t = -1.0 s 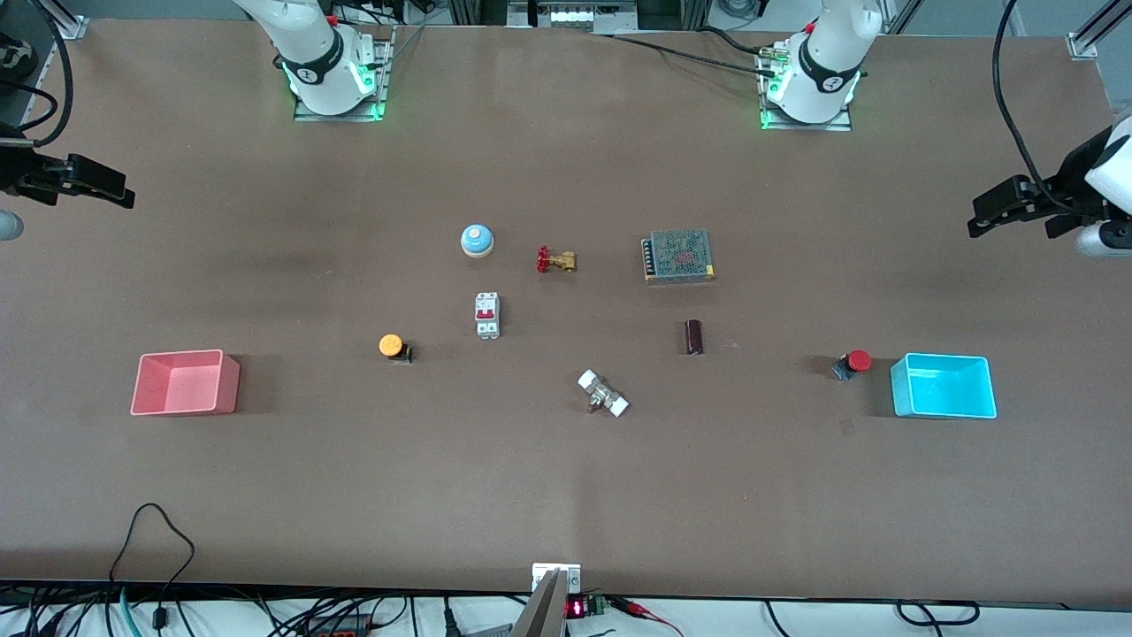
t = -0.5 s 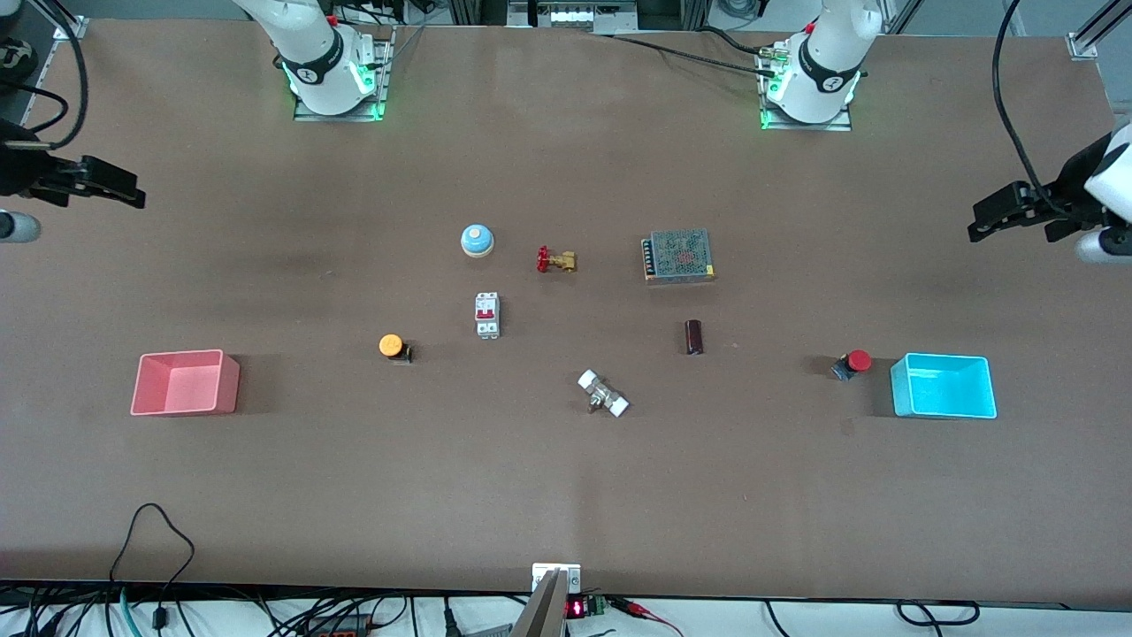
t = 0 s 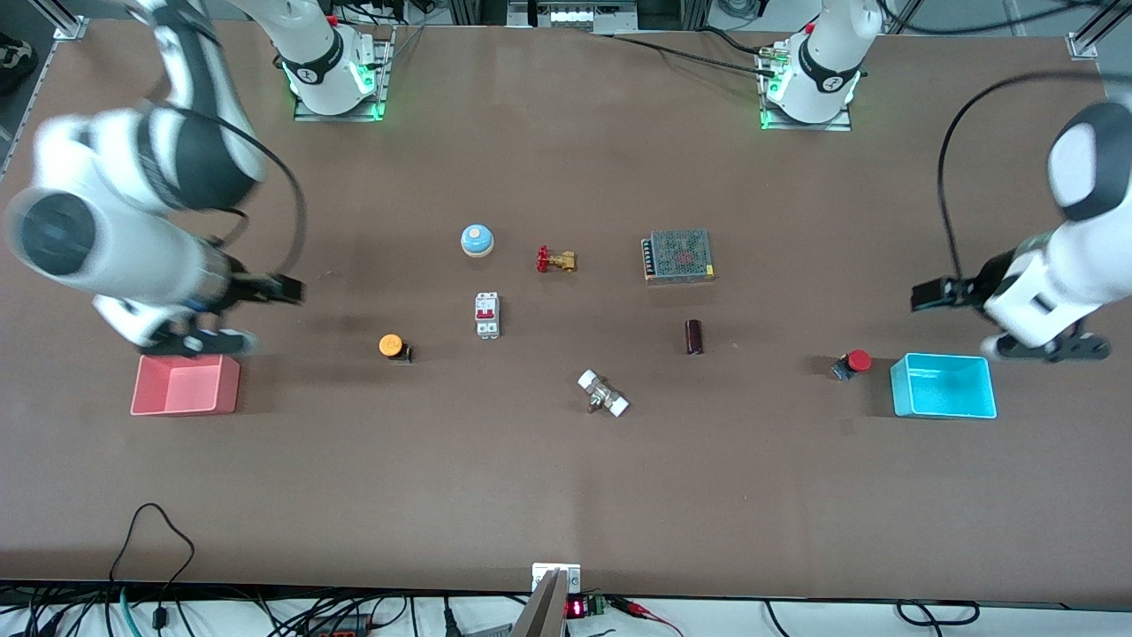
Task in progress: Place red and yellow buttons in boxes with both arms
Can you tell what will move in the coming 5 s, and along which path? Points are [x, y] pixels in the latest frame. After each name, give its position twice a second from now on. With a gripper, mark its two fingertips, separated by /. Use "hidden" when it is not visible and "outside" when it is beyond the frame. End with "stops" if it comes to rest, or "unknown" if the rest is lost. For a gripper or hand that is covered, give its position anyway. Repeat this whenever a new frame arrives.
yellow push button: [394, 347] [394, 347] [394, 347] [394, 347] [394, 347] [394, 347] [394, 347] [394, 347] [394, 347] [319, 356] [212, 370]
red push button: [853, 364] [853, 364] [853, 364] [853, 364] [856, 367] [864, 374] [936, 382] [951, 382] [943, 385] stops
robot's left gripper: [913, 305]/[974, 306] [861, 353]/[913, 353] [837, 359]/[884, 358] [838, 359]/[876, 358] [844, 359]/[866, 358] [853, 367]/[875, 366] [928, 378]/[951, 375] [952, 377]/[975, 374] [934, 381]/[955, 378] [935, 384]/[960, 380] [950, 408]/[997, 404]
robot's right gripper: [236, 301]/[295, 300] [320, 346]/[372, 345] [359, 346]/[408, 343] [361, 346]/[409, 344] [364, 348]/[411, 347] [367, 349]/[412, 349] [371, 348]/[413, 349] [378, 348]/[409, 349] [383, 347]/[404, 348] [343, 369]/[366, 370] [203, 370]/[226, 373]

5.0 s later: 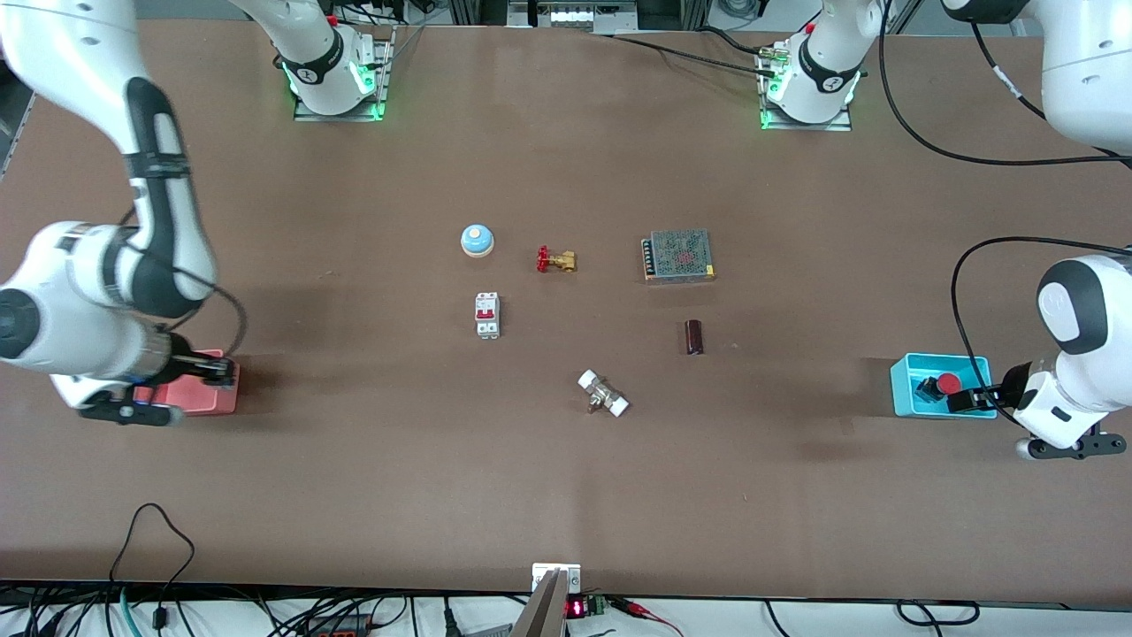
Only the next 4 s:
yellow push button: [212, 370] [187, 364] [182, 370] stops
robot's left gripper: [950, 408]/[997, 404] [937, 389]/[998, 388] [964, 322]/[1035, 322] [969, 266]/[1043, 267] [954, 248]/[1027, 250] [988, 208]/[1067, 210] stops
robot's right gripper: [203, 370]/[226, 373] [177, 364]/[200, 365] [173, 370]/[195, 370] [178, 374]/[200, 374] [179, 378]/[202, 378] [143, 381]/[194, 381] [110, 347]/[171, 346] [107, 270]/[171, 268] [52, 212]/[121, 213]

